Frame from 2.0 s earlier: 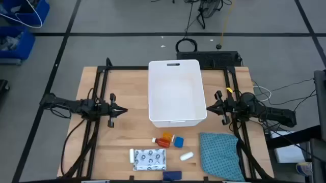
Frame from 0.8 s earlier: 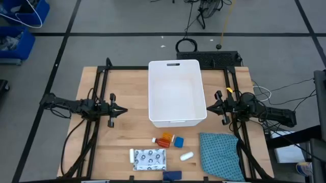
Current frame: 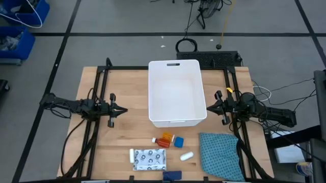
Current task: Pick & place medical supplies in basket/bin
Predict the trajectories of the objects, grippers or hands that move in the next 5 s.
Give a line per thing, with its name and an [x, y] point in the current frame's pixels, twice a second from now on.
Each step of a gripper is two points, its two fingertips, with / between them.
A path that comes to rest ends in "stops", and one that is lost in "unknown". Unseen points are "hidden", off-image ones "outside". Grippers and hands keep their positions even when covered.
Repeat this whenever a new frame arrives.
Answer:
robot's left gripper: [128, 110]/[128, 111] [128, 110]/[128, 111] [128, 110]/[128, 111] [127, 109]/[127, 110] [126, 107]/[126, 108] [126, 105]/[126, 106] [126, 101]/[126, 102] stops
robot's right gripper: [206, 109]/[206, 109] [206, 109]/[206, 109] [206, 109]/[206, 109] [206, 109]/[206, 109] [211, 107]/[211, 107] [216, 111]/[214, 107] [199, 131]/[197, 125] [193, 150]/[191, 143] [190, 160]/[186, 151] [189, 161]/[186, 152] [188, 162]/[184, 154]

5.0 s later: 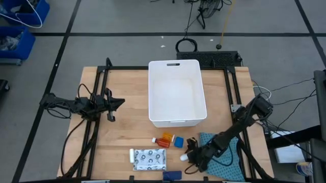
white gauze roll: [186, 156] [186, 157] [185, 158] [196, 133] [199, 99] [180, 84] [171, 79] [171, 91] [173, 96] stops
robot's right gripper: [188, 162]/[184, 154] [186, 160]/[185, 156] [186, 160]/[184, 157] [200, 135]/[199, 131] [201, 98]/[202, 95] [181, 84]/[182, 81] [169, 81]/[169, 79] [171, 93]/[170, 91] [172, 97]/[172, 95] [173, 97]/[172, 92] [174, 90]/[174, 83]

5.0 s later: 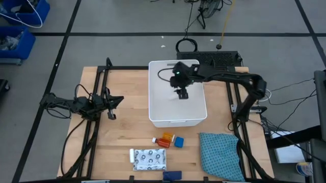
robot's left gripper: [123, 97]/[124, 98] [123, 97]/[124, 98] [123, 96]/[124, 97] [123, 96]/[124, 97] [123, 96]/[124, 97] [123, 96]/[124, 97] [125, 101]/[125, 102] [138, 123]/[137, 124] [146, 134]/[145, 135] [135, 144]/[132, 151] [134, 150]/[128, 156]
robot's right gripper: [174, 90]/[174, 83] [185, 87]/[184, 82] [199, 95]/[199, 95] [206, 108]/[206, 108] [206, 117]/[206, 117] [212, 122]/[212, 122] [212, 122]/[212, 122] [211, 120]/[211, 120] stops

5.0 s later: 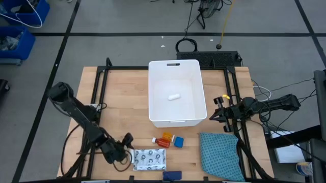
white gauze roll: [132, 156] [132, 156] [132, 156] [130, 155] [125, 137] [115, 104] [110, 81] [134, 75] [172, 81] [183, 89] [179, 97]
robot's left gripper: [134, 150]/[128, 156] [135, 154]/[129, 159] [135, 155]/[129, 160] [131, 158]/[130, 159] [127, 137]/[126, 138] [118, 100]/[118, 102] [109, 75]/[110, 77] [138, 76]/[139, 78] [179, 79]/[180, 81] [184, 92]/[183, 94] [180, 96]/[180, 98]

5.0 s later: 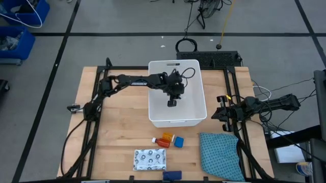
robot's left gripper: [180, 96]/[180, 98] [180, 98]/[179, 101] [182, 88]/[181, 98] [163, 82]/[162, 87] [145, 94]/[145, 94] [141, 99]/[141, 100] stops
robot's right gripper: [213, 118]/[213, 118] [213, 118]/[213, 118] [212, 118]/[212, 118] [212, 116]/[212, 116] [211, 116]/[211, 116] [210, 116]/[210, 116] [209, 114]/[209, 114] [208, 112]/[208, 111] [195, 130]/[193, 123] [181, 145]/[181, 134] [178, 152]/[179, 138]

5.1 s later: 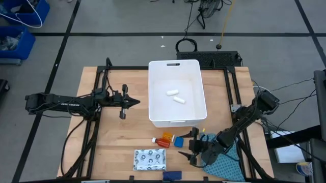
blue bandage roll: [179, 142] [179, 142] [179, 143] [179, 143] [179, 145] [182, 143] [190, 135] [191, 122] [185, 108] [178, 94] [177, 92]
robot's right gripper: [178, 152]/[180, 137] [177, 151]/[179, 136] [177, 151]/[178, 137] [177, 151]/[178, 138] [177, 149]/[178, 140] [179, 148]/[179, 138] [192, 140]/[191, 129] [193, 119]/[194, 108] [183, 94]/[184, 84] [175, 84]/[176, 76] [176, 94]/[176, 87]

